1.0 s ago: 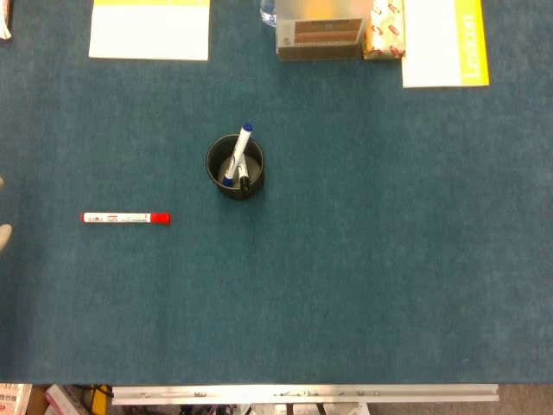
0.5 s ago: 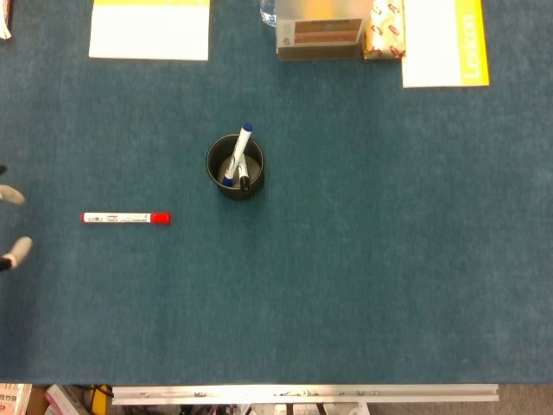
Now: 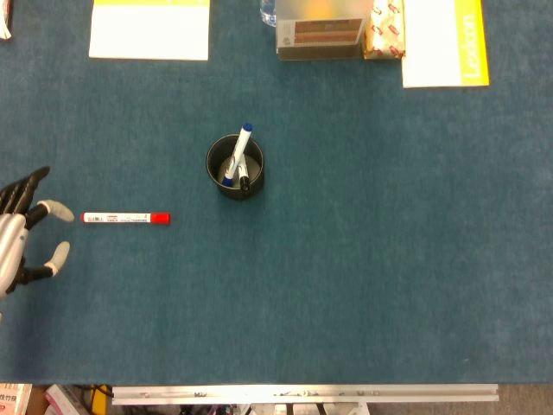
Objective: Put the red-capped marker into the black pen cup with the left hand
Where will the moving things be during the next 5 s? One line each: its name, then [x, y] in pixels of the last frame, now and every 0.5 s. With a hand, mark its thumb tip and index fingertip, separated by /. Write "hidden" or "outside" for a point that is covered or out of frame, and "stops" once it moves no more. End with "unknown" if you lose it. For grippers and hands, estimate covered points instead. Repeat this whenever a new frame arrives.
red-capped marker: [125, 218] [125, 218] [125, 218] [125, 218] [125, 218] [125, 220] [124, 224] [123, 217] [130, 190] [167, 151] [206, 139]
left robot hand: [67, 243]/[73, 219] [85, 231]/[91, 210] [107, 227]/[113, 209] [121, 224]/[126, 206] [132, 228]/[133, 208] [133, 230]/[131, 213] [132, 230]/[128, 218] [131, 222]/[124, 211] [139, 196]/[130, 185] [174, 157]/[165, 145] [213, 146]/[205, 133]

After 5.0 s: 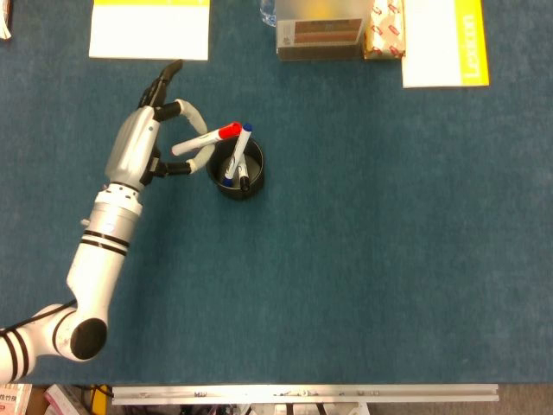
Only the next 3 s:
red-capped marker: [206, 139] [236, 140] [254, 139] [255, 139] [251, 145] [243, 151] [239, 154]
left robot hand: [213, 146]/[205, 133] [242, 147]/[235, 134] [258, 146]/[251, 134] [263, 147]/[254, 123] [266, 154]/[253, 104] [227, 152]/[218, 102] [145, 181]/[144, 149]

